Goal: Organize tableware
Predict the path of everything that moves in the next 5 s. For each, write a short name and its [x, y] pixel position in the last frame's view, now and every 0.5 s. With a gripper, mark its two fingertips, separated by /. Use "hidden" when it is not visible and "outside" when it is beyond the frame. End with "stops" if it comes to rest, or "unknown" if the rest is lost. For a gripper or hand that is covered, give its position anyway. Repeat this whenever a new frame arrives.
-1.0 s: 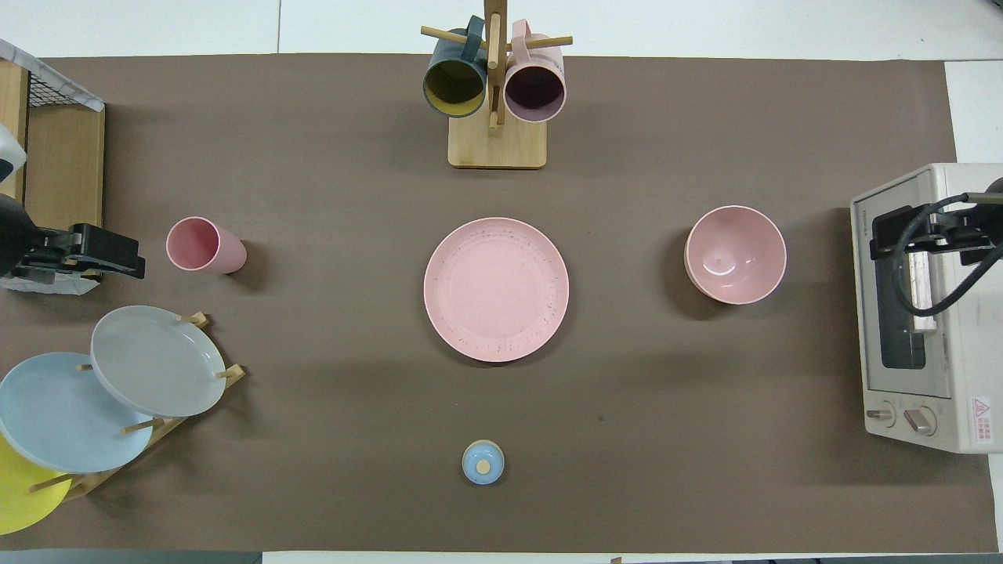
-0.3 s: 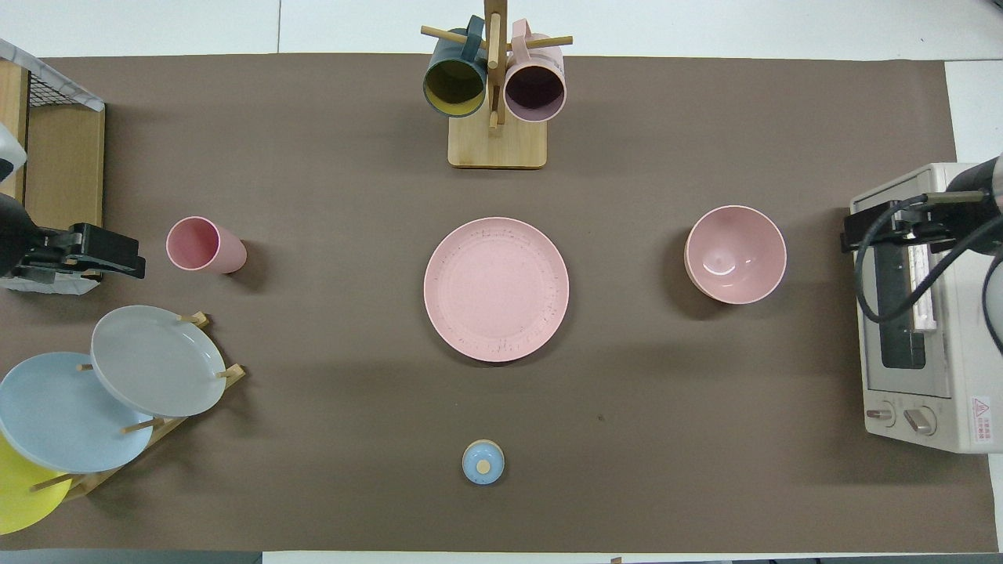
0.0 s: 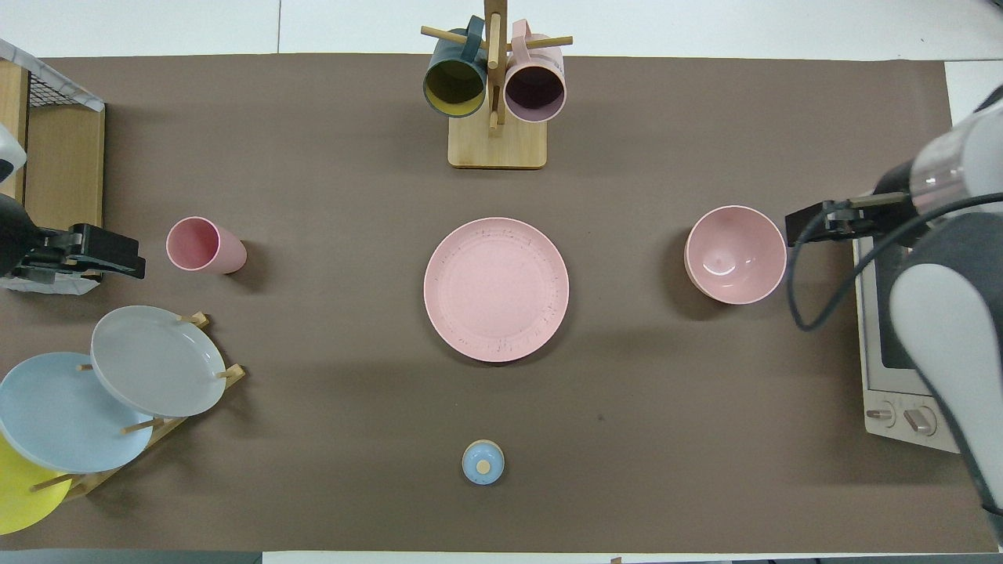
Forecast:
pink bowl: [735, 255] hidden hidden hidden hidden hidden [545, 265] [516, 270] [506, 279] [505, 279] hidden
pink cup: [205, 246] [205, 246] [205, 246] [205, 246] [205, 246] [205, 246] [205, 246] [205, 246] [205, 246] [199, 244] [172, 221]
robot's left gripper: [134, 267]/[49, 272] [134, 267]/[49, 272] [134, 267]/[49, 272] [134, 267]/[49, 272] [135, 269]/[49, 274] [133, 262]/[49, 269] [216, 214]/[152, 219] [235, 221]/[175, 227] [240, 237]/[193, 242] [221, 242]/[218, 242] [198, 217]/[195, 217]
robot's right gripper: [874, 231]/[794, 237] [697, 225]/[638, 234] [689, 241]/[633, 249] [697, 250]/[652, 255] [689, 260]/[674, 263] [650, 254]/[647, 255] [496, 272]/[493, 272] [474, 272]/[471, 272] [462, 283]/[459, 283] [464, 285]/[456, 285] [481, 259]/[455, 258]

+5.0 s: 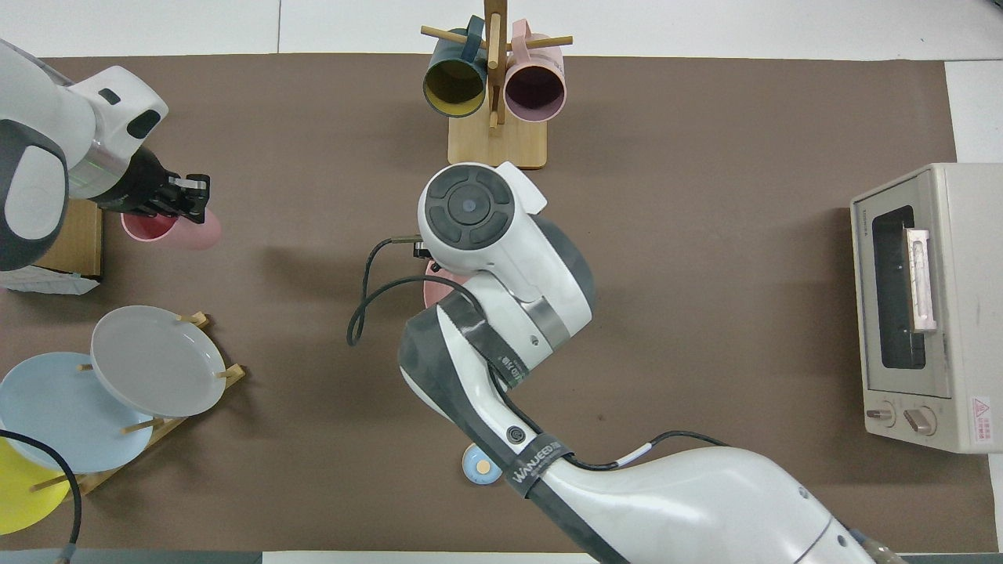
pink cup: [171, 219] [216, 223] [397, 243] [451, 251] hidden hidden hidden hidden [503, 277] stops
robot's left gripper: [197, 215]/[194, 215] [276, 211]/[272, 211] [457, 240]/[454, 241] [512, 253]/[509, 254] [522, 263]/[519, 264] [522, 273]/[519, 274] [529, 271]/[512, 276] [542, 257]/[484, 275] [406, 210]/[333, 233] [174, 217]/[95, 230] [161, 240]/[81, 252]
robot's right gripper: [483, 255]/[458, 254] [655, 210]/[602, 204] [874, 206]/[790, 201] [911, 252]/[829, 254] [916, 264]/[836, 267] [928, 270]/[849, 272] [946, 270]/[867, 270] [958, 268]/[877, 267] [972, 268]/[888, 267] stops

